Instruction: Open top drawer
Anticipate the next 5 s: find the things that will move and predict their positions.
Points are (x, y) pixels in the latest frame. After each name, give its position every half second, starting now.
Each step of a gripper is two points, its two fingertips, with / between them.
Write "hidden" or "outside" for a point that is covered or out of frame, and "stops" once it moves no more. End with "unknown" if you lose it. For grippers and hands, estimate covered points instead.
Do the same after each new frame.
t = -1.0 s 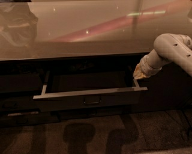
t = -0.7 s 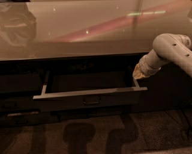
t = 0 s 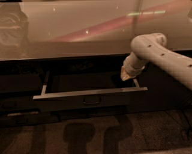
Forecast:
dark drawer with metal handle: (90, 89) (90, 89) (90, 89) (90, 89) (90, 91) (90, 91) (91, 94) (91, 99) (92, 104) (93, 108) (94, 112)
green snack bag: (81, 65) (81, 65) (81, 65) (81, 65) (81, 66) (81, 66) (81, 70) (80, 75) (80, 80) (80, 85) (81, 90)
robot gripper with yellow fingers: (121, 77)/(123, 80) (112, 83)/(114, 85) (111, 84)/(114, 87) (112, 85)/(115, 88) (112, 87)/(115, 89) (113, 87)/(115, 90) (112, 87)/(119, 96) (110, 86)/(125, 104) (109, 85)/(130, 113) (110, 93)/(132, 123) (112, 100)/(135, 132)

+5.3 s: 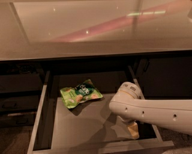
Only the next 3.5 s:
dark drawer with metal handle: (95, 114) (95, 116) (95, 119) stops
green snack bag: (81, 94) (81, 96) (81, 100) stops
robot gripper with yellow fingers: (112, 105)/(136, 139) (116, 113)/(140, 145) (118, 117)/(143, 150) (116, 112)/(141, 145) (116, 103)/(138, 138) (122, 97)/(136, 135) (127, 91)/(135, 131) (131, 87)/(134, 129)

